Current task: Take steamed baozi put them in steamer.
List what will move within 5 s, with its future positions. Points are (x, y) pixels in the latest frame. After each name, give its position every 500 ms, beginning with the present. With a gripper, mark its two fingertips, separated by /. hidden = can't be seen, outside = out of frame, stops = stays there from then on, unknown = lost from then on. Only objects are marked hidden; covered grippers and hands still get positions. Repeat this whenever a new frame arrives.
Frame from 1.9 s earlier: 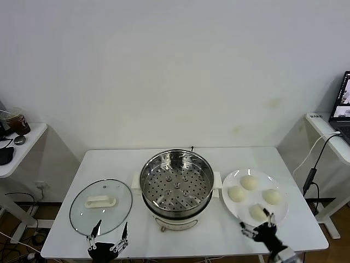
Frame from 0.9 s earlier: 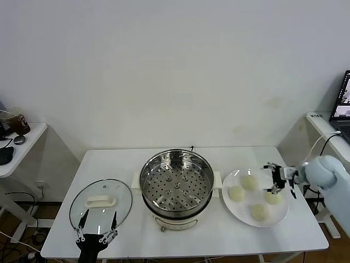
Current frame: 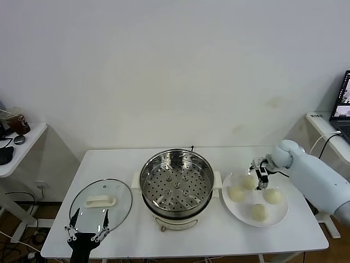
white baozi: (249, 182) (249, 182) (248, 181) (240, 157) (222, 147) (189, 159) (175, 165) (174, 166) stops
robot's left gripper: (79, 209)/(107, 210) (76, 208)/(104, 209) (76, 208)/(104, 209) (77, 205)/(105, 207) (74, 202)/(102, 203) (70, 199)/(99, 199) (70, 198)/(100, 199) (69, 197)/(99, 198) (63, 195)/(94, 195) (62, 193)/(92, 193) (59, 193)/(89, 194)
robot's right gripper: (249, 172)/(254, 189) (246, 175)/(250, 189) (247, 177)/(250, 187) (245, 157)/(249, 167) (203, 138)/(211, 148) (173, 159)/(184, 166) (168, 166)/(180, 170) (164, 162)/(183, 168) (196, 146)/(210, 163) (240, 166)/(249, 186) (242, 179)/(249, 198)

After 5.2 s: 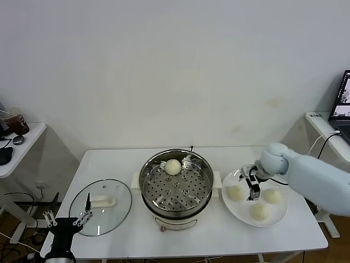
white baozi: (236, 193) (236, 193) (236, 193) (229, 171) (223, 150) (178, 163) (160, 176) (157, 179) stops
robot's left gripper: (58, 193)/(88, 194) (57, 193)/(88, 193) (56, 193)/(87, 193) (58, 189)/(89, 190) (62, 183)/(93, 185) (60, 180)/(91, 182) (58, 179)/(89, 181) (58, 180)/(89, 181) (58, 179)/(89, 180) (61, 180)/(92, 181) (60, 183)/(91, 184)
robot's right gripper: (239, 182)/(246, 200) (235, 184)/(241, 201) (236, 190)/(239, 199) (243, 175)/(245, 182) (218, 147)/(220, 156) (176, 162)/(178, 171) (160, 174)/(162, 183) (156, 174)/(158, 189) (174, 160)/(180, 181) (231, 164)/(241, 185) (259, 188)/(268, 208)

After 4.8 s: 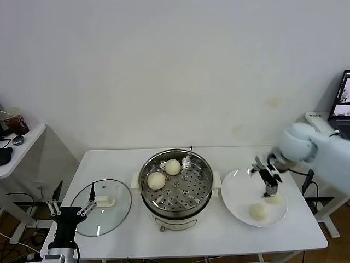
white baozi: (259, 212) (259, 212) (259, 212) (258, 198) (257, 185) (242, 158) (200, 171) (174, 185) (177, 196) stops
robot's left gripper: (61, 182)/(92, 183) (59, 183)/(90, 185) (58, 183)/(89, 185) (57, 184)/(88, 185) (58, 182)/(90, 183) (61, 177)/(93, 180) (56, 177)/(88, 179) (53, 178)/(85, 180) (51, 180)/(83, 181) (50, 178)/(82, 179) (53, 176)/(85, 177)
robot's right gripper: (253, 179)/(263, 199) (261, 196)/(270, 217) (258, 201)/(266, 221) (257, 205)/(262, 218) (260, 195)/(264, 205) (235, 151)/(239, 162) (183, 159)/(191, 169) (169, 186)/(180, 190) (170, 197)/(184, 199) (170, 177)/(192, 184) (227, 150)/(240, 169)

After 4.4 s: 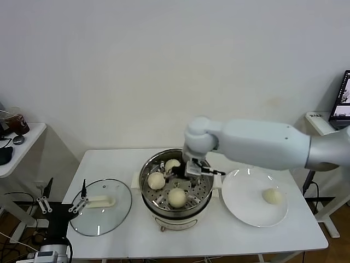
white baozi: (272, 196) (272, 196) (272, 196) (272, 196) (272, 196) (271, 195) (271, 187) (240, 153) (200, 157) (192, 173) (192, 178)
robot's left gripper: (51, 179)/(83, 180) (52, 176)/(84, 177) (56, 177)/(87, 179) (54, 178)/(85, 180) (53, 177)/(85, 179) (52, 178)/(84, 180) (52, 176)/(84, 178) stops
robot's right gripper: (167, 184)/(189, 190) (213, 149)/(228, 167) (260, 167)/(268, 187) (274, 183)/(280, 201) (273, 186)/(277, 203) (270, 189)/(273, 202) (271, 185)/(273, 193) (239, 145)/(241, 155) (196, 153)/(198, 163) (194, 171)/(196, 180) (193, 174)/(195, 184)

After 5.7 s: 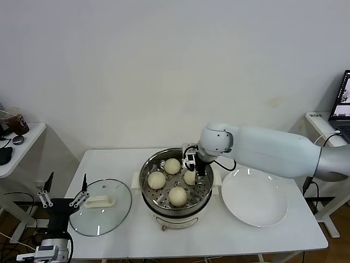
glass lid with cream handle: (101, 207) (101, 207) (101, 207) (101, 207) (101, 207) (101, 207) (101, 207) (98, 206) (94, 206) (104, 194) (118, 180)
plastic cup of dark drink: (16, 122) (16, 122) (16, 122) (16, 122) (16, 122) (16, 122) (16, 122) (10, 121) (3, 121) hidden hidden
robot's left gripper: (52, 173)/(84, 174) (53, 173)/(85, 175) (53, 176)/(85, 177) (59, 182)/(89, 184) (57, 191)/(82, 199) (82, 198)/(90, 210) (96, 191)/(99, 203) (97, 185)/(99, 195) (94, 187)/(94, 190) (78, 179)/(79, 181) (89, 152)/(90, 154)
robot's right gripper: (192, 166)/(194, 184) (193, 160)/(195, 181) (202, 142)/(194, 164) (223, 137)/(204, 155) (285, 164)/(257, 170) (314, 187)/(284, 187) (315, 197)/(285, 196) (310, 201)/(281, 200) (303, 204)/(275, 204) (294, 205)/(267, 207) (283, 208)/(258, 210)

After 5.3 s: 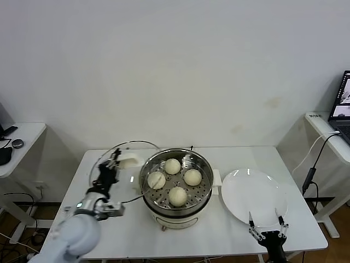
glass lid with cream handle: (126, 172) (156, 172) (170, 174) (174, 177) (176, 179) stops
robot's left gripper: (118, 149)/(119, 151) (150, 150)/(151, 151) (165, 151)/(165, 153) (171, 155)/(171, 157) (172, 157)/(172, 159) (169, 156)/(172, 165) (141, 176)/(161, 192) (110, 214)/(136, 219) (93, 233)/(118, 234) (89, 240)/(115, 240) (91, 242)/(116, 243)
robot's right gripper: (278, 208)/(253, 211) (269, 209)/(245, 212) (265, 210)/(242, 213) (263, 211)/(240, 214) (262, 212)/(239, 215) (261, 212)/(238, 216) (258, 212)/(235, 217) (250, 219)/(228, 224) (246, 224)/(224, 228) (244, 226)/(222, 231) (243, 227)/(221, 232)

